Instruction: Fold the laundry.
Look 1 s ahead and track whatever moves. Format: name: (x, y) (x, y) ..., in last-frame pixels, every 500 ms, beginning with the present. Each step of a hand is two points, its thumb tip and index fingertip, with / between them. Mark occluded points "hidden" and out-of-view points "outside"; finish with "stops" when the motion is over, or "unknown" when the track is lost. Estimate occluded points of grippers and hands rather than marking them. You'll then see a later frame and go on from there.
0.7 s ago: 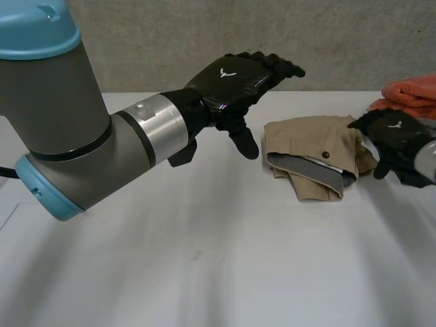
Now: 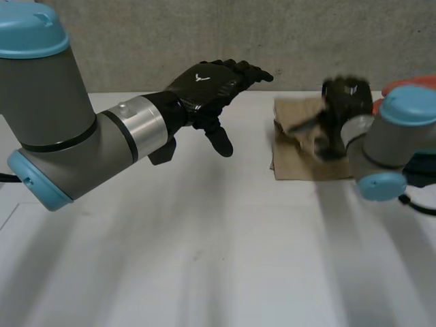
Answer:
khaki trousers: (315, 140) (262, 107) (242, 123)
left robot hand: (227, 153)/(271, 78) (153, 127)/(160, 65) (195, 145)/(201, 111)
right robot hand: (317, 140)/(319, 118) (285, 85)/(281, 68) (268, 101)/(266, 78)

